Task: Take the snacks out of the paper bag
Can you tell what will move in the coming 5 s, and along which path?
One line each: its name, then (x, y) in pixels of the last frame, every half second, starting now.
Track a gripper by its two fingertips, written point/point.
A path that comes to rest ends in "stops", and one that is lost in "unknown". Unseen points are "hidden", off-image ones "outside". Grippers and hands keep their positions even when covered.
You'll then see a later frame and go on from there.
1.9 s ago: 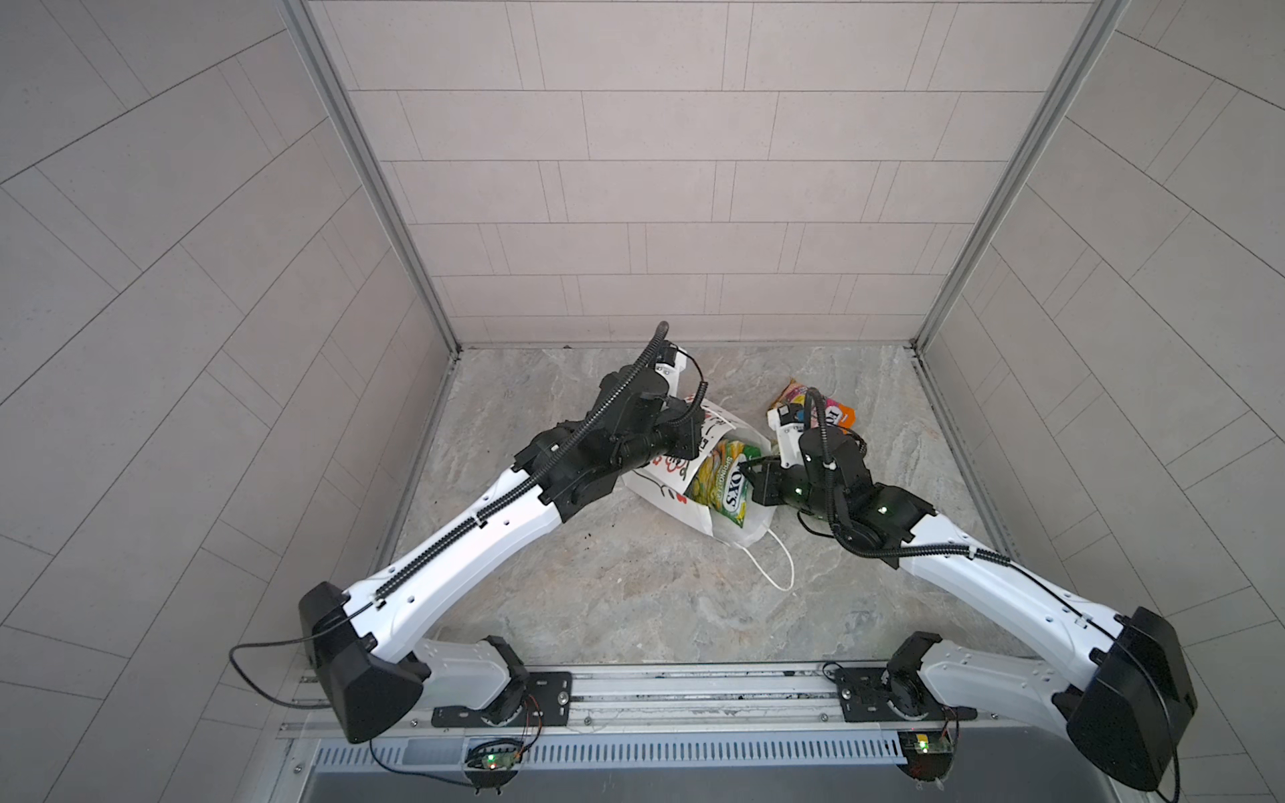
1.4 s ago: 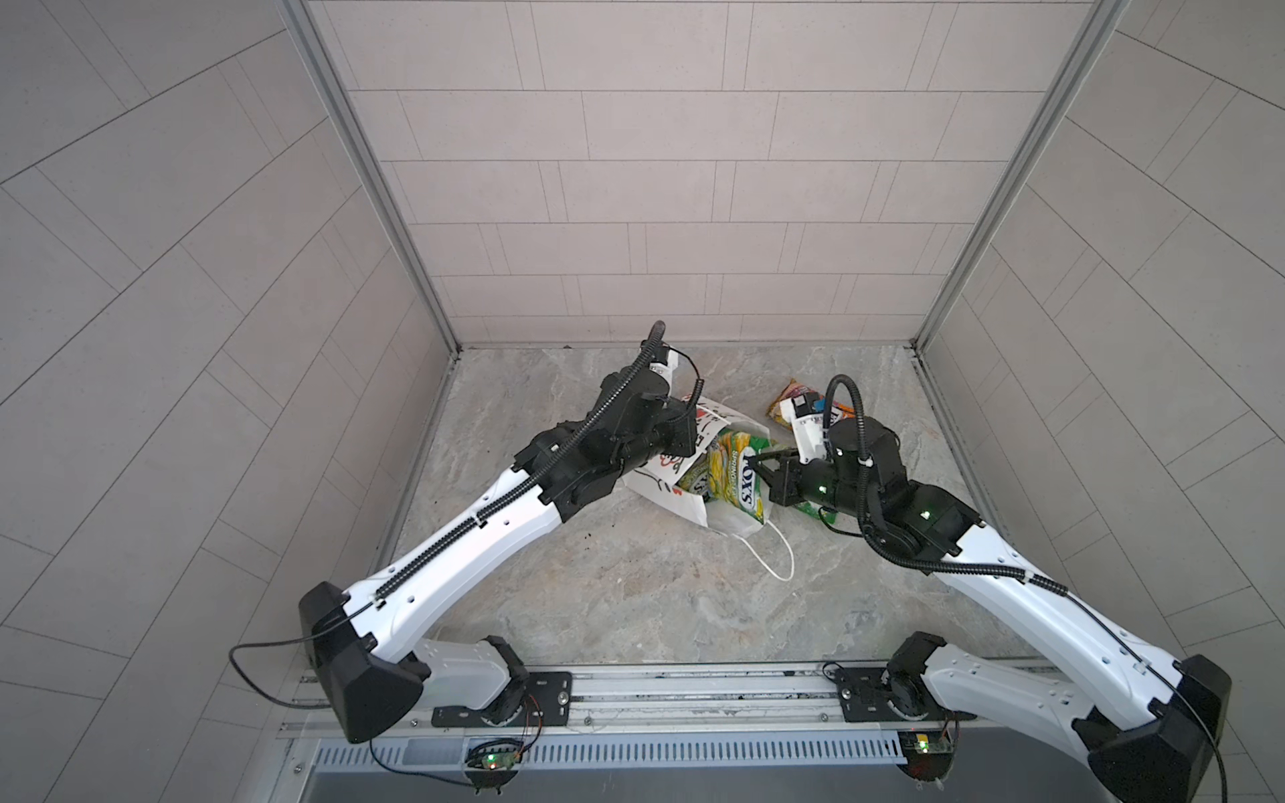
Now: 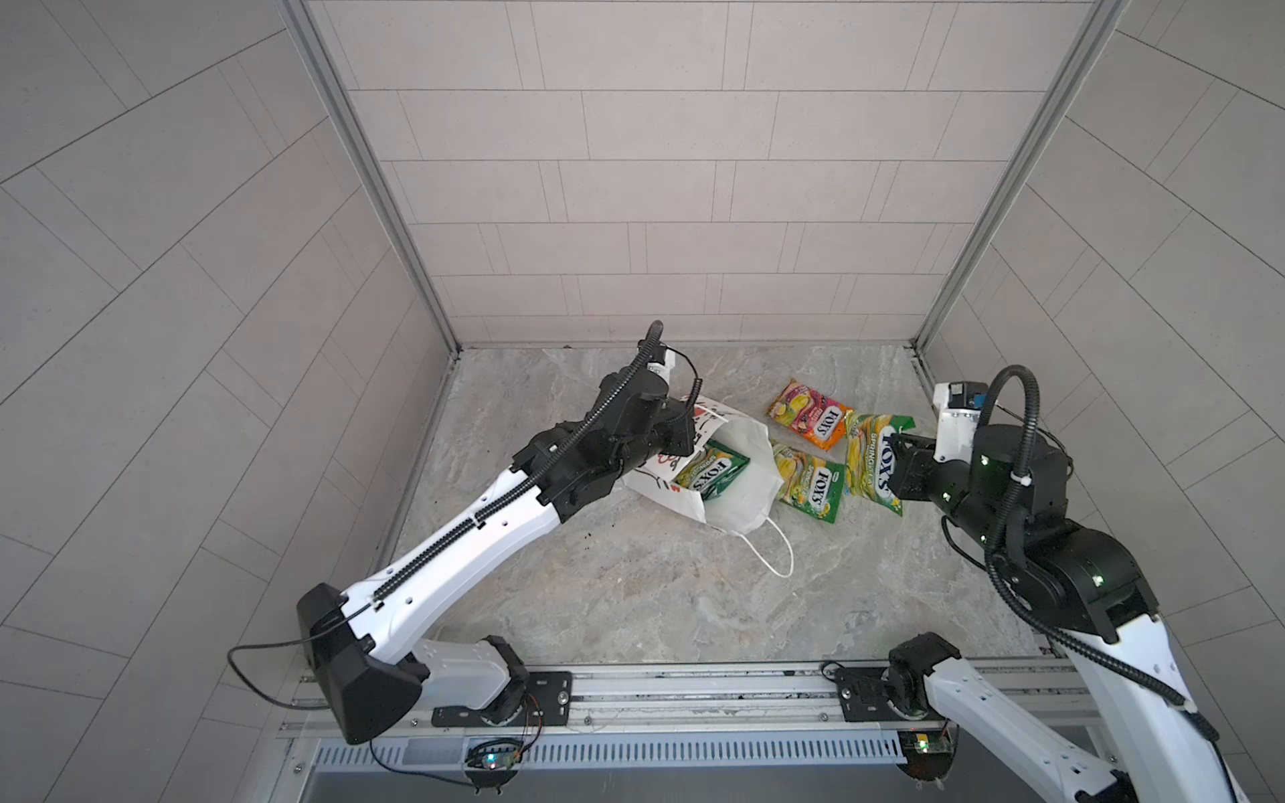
right gripper: (889, 438)/(889, 444) (903, 434)/(903, 440) (902, 420)/(904, 426) (907, 414)/(909, 420) (913, 421)/(916, 430) (902, 418)/(909, 432) (840, 441)/(850, 458) (766, 493)/(779, 511) (724, 513)/(738, 531) (707, 500)/(721, 520) (702, 486)/(714, 504)

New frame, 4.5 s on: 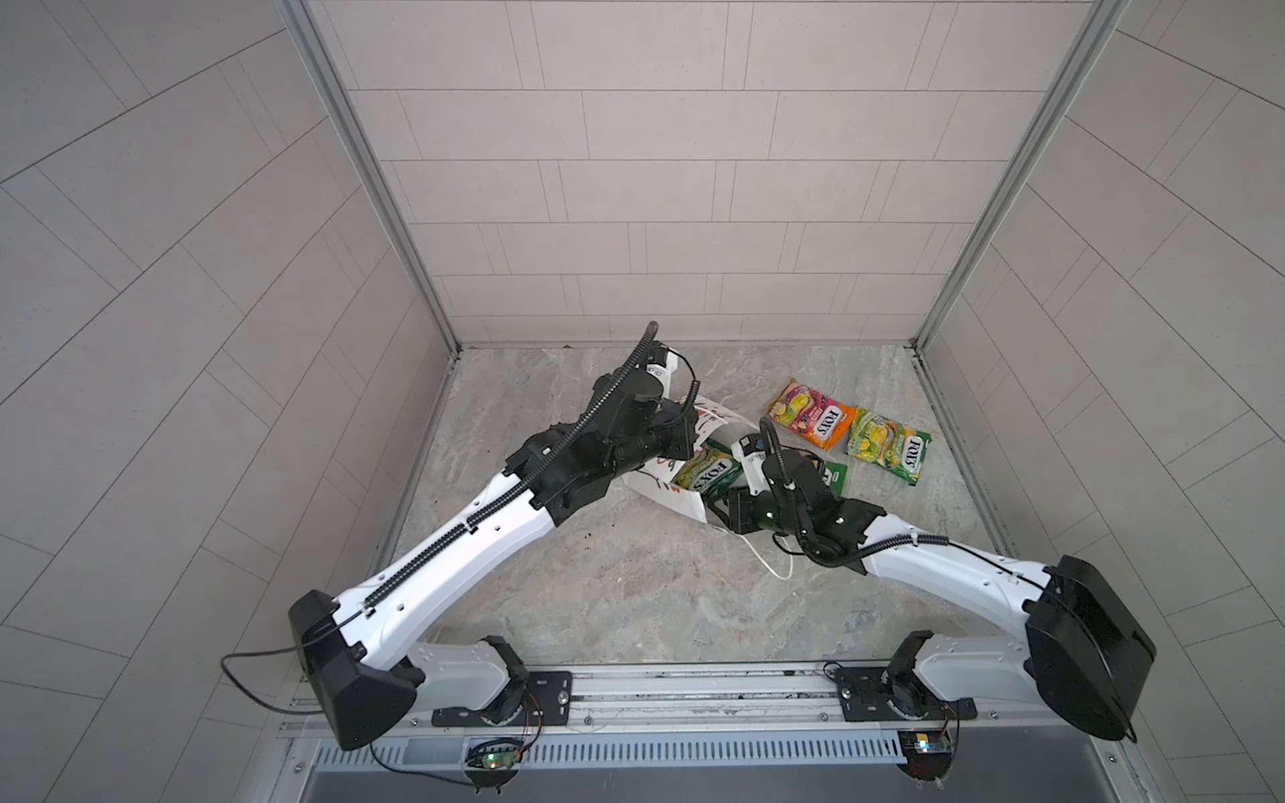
green-yellow Fox's candy packet: (705, 470) (700, 466) (699, 466) (701, 467) (702, 467) (700, 466) (699, 466) (706, 465) (720, 463) (730, 452) (782, 441)
right gripper: (707, 500)/(721, 520) (702, 486)/(714, 504) (701, 478)/(711, 496) (701, 474)/(711, 493) (700, 471)/(710, 489) (698, 467)/(706, 482) (698, 466)/(702, 475) (709, 464)/(709, 470) (726, 459)/(726, 465) (739, 447)/(739, 453) (792, 436)/(792, 442)

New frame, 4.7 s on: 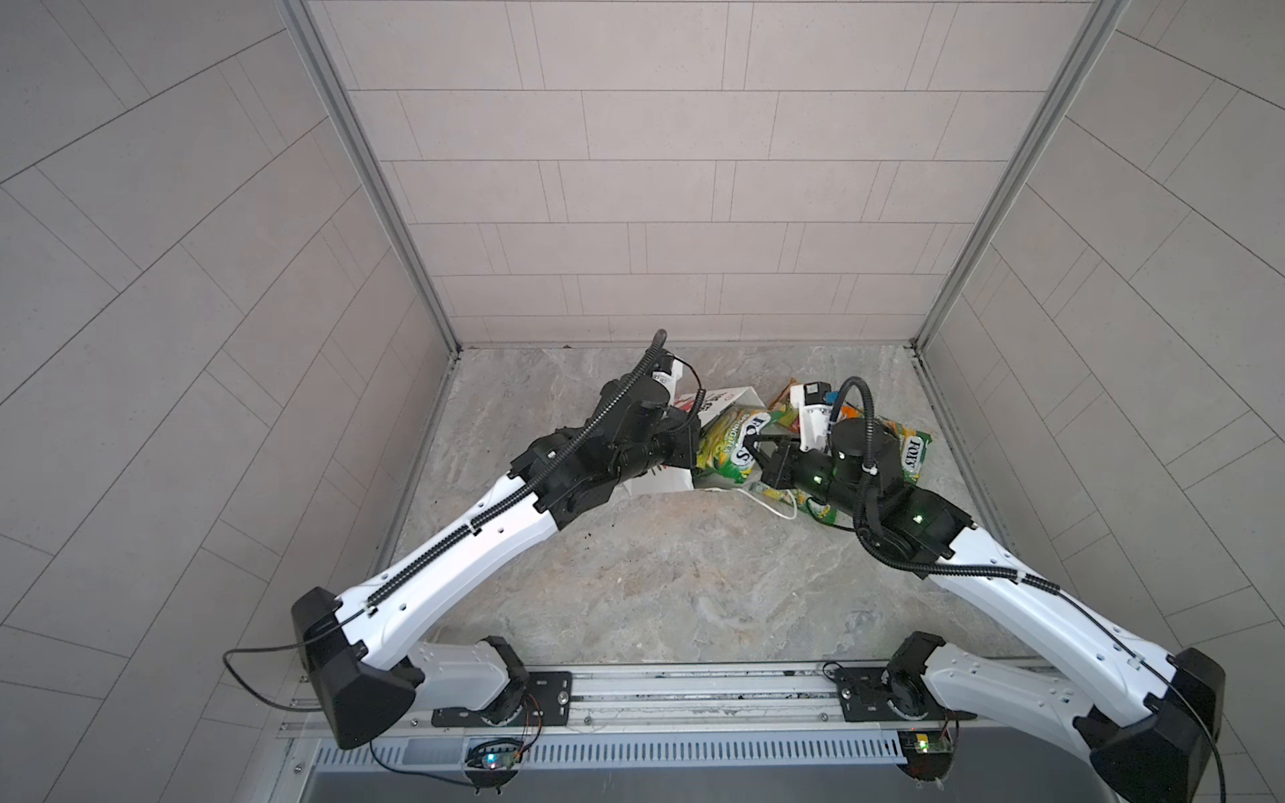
green-yellow Fox's candy packet: (733, 446) (814, 438) (877, 446) (894, 474) (883, 492) (870, 491) (868, 492) (874, 501) stops
right gripper: (745, 440)/(745, 446) (823, 433)/(823, 439) (881, 442)/(881, 448) (897, 467)/(897, 473) (888, 477)/(888, 483) (880, 472)/(880, 478) (880, 470)/(880, 477) (887, 467)/(887, 480) (885, 461)/(889, 479) (835, 457)/(844, 475) (756, 465)/(768, 483)

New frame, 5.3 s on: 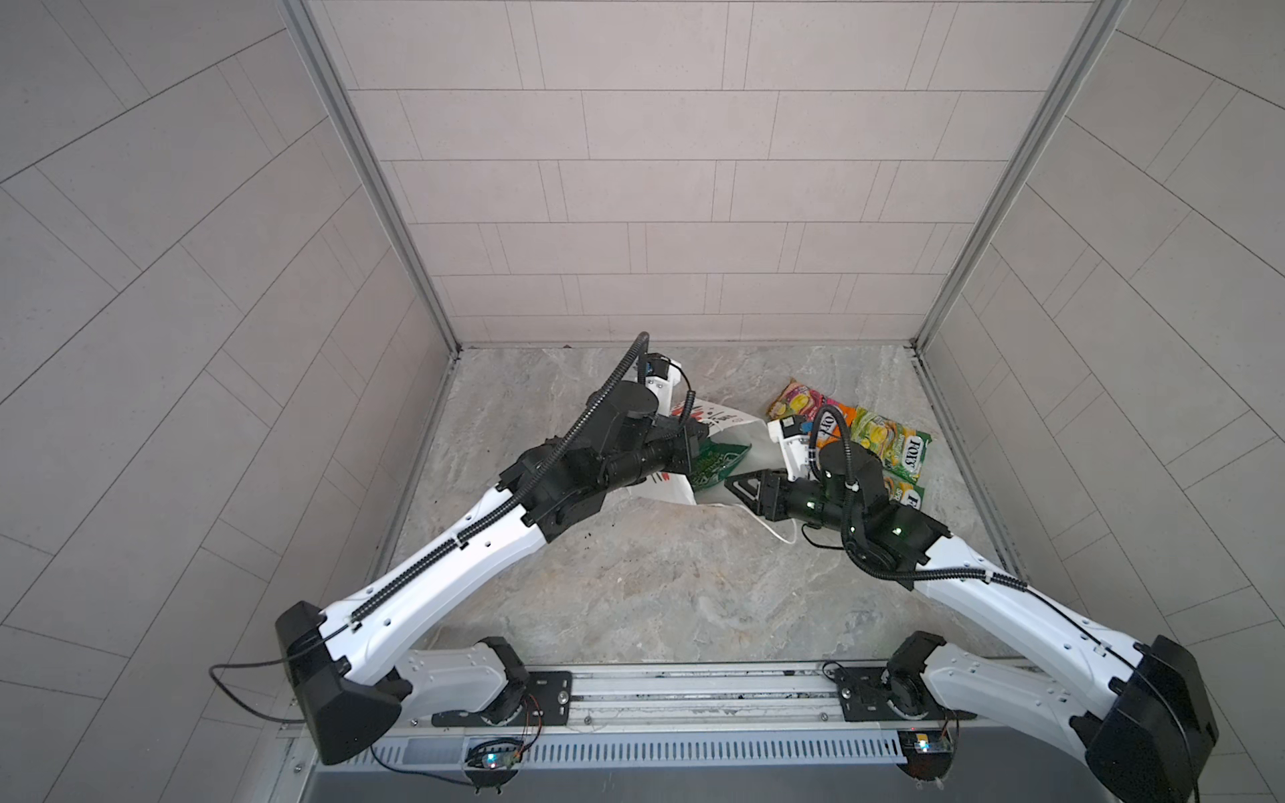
white paper bag: (699, 454) (705, 463) (710, 472) (713, 476) (714, 479) (714, 479) (712, 476) (707, 476) stops
left gripper: (705, 436)/(699, 446) (716, 447)/(710, 457) (728, 459)/(722, 469) (733, 464)/(727, 474) (737, 465)/(731, 475) (738, 467)/(732, 477) (735, 468)/(729, 478) (725, 470)/(719, 480) (715, 472)/(709, 482) (706, 474)/(700, 484) (704, 472)/(698, 482)
right gripper: (725, 480)/(737, 498) (732, 497)/(744, 515) (738, 515)/(750, 533) (737, 528)/(749, 544) (727, 522)/(739, 539) (721, 506)/(730, 523) (714, 489)/(722, 505) (712, 487)/(716, 499) (709, 484)/(711, 493) (708, 480)/(708, 486) (715, 471)/(715, 477)

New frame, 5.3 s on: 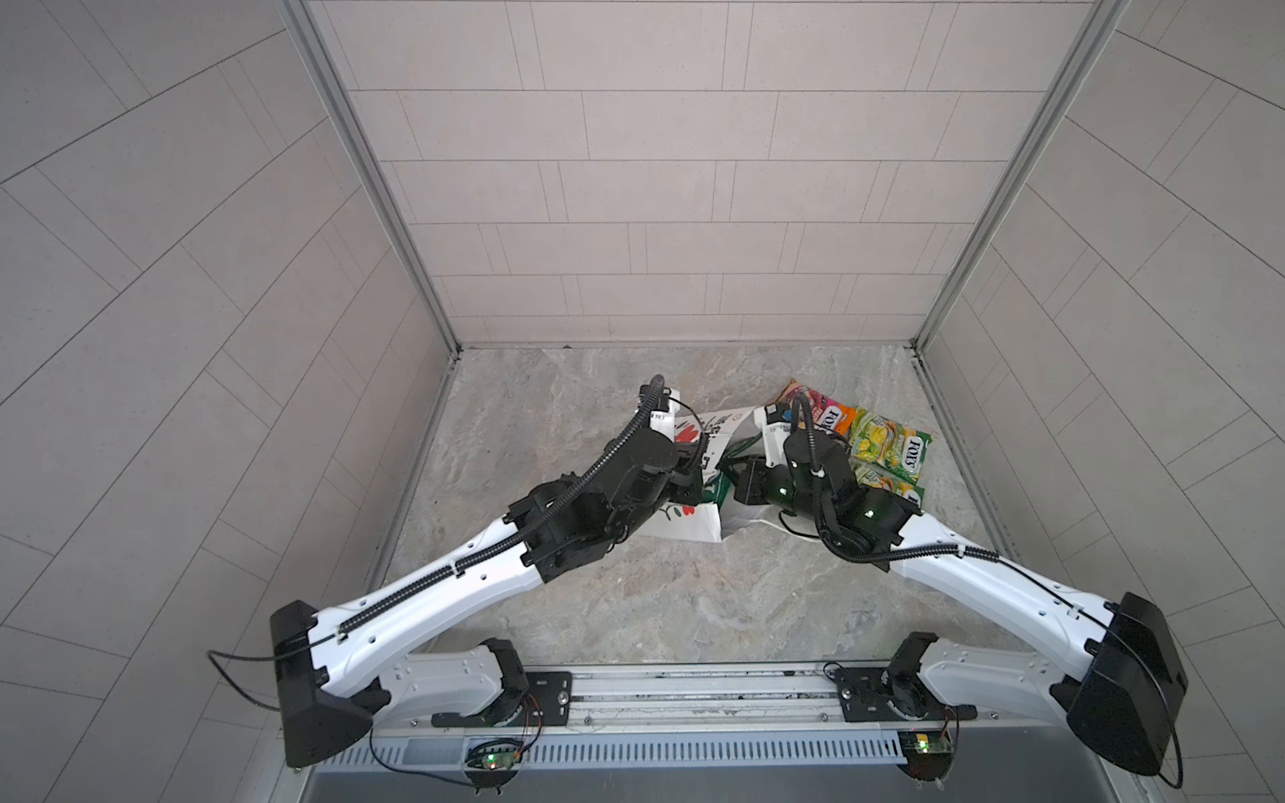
white paper bag: (703, 474) (698, 472) (679, 472) (669, 471) (662, 470) (661, 470) (655, 468) (640, 472) stops
dark green crisps bag: (701, 482) (704, 479) (693, 462) (686, 434) (680, 404) (695, 369) (767, 317) (855, 361) (818, 425) (781, 488) (767, 507)
left gripper: (703, 472)/(697, 482) (693, 469)/(687, 479) (668, 468)/(662, 478) (655, 469)/(648, 479) (645, 470)/(638, 480) (642, 470)/(636, 480) stops
right gripper: (719, 466)/(719, 472) (722, 448)/(722, 454) (707, 430)/(707, 436) (697, 394)/(697, 400) (690, 355)/(690, 361) (709, 305)/(709, 311) (787, 259)/(787, 265) (863, 307)/(863, 313) (821, 375)/(821, 381) (779, 444)/(779, 450) (777, 474)/(777, 480)

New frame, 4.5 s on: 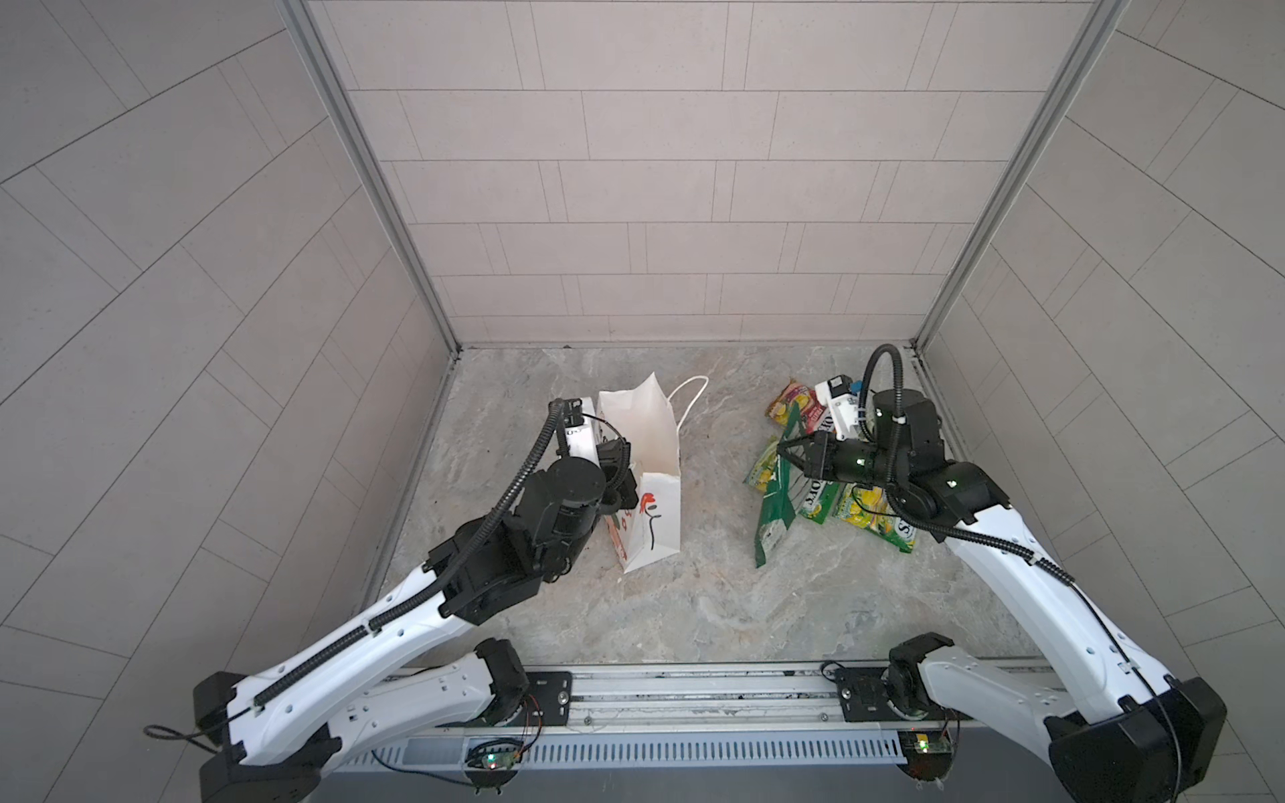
dark green crisps bag: (781, 488) (767, 507) (753, 526) (751, 539) (757, 547) (763, 555) stops
left gripper: (632, 472)/(626, 482) (632, 472)/(626, 482) (632, 472)/(626, 482) (632, 471)/(627, 482) (632, 471)/(628, 482) (632, 470)/(628, 482) (636, 454)/(634, 485) (634, 433)/(633, 487) (607, 415)/(606, 476) (543, 373)/(553, 428) (516, 365)/(510, 414)
right gripper: (779, 444)/(779, 450) (777, 474)/(777, 480) (776, 504)/(776, 510) (785, 524)/(785, 530) (802, 538)/(802, 544) (819, 552)/(819, 558) (825, 548)/(827, 564) (828, 536)/(831, 563) (834, 527)/(835, 555) (860, 489)/(855, 517) (887, 462)/(879, 488)

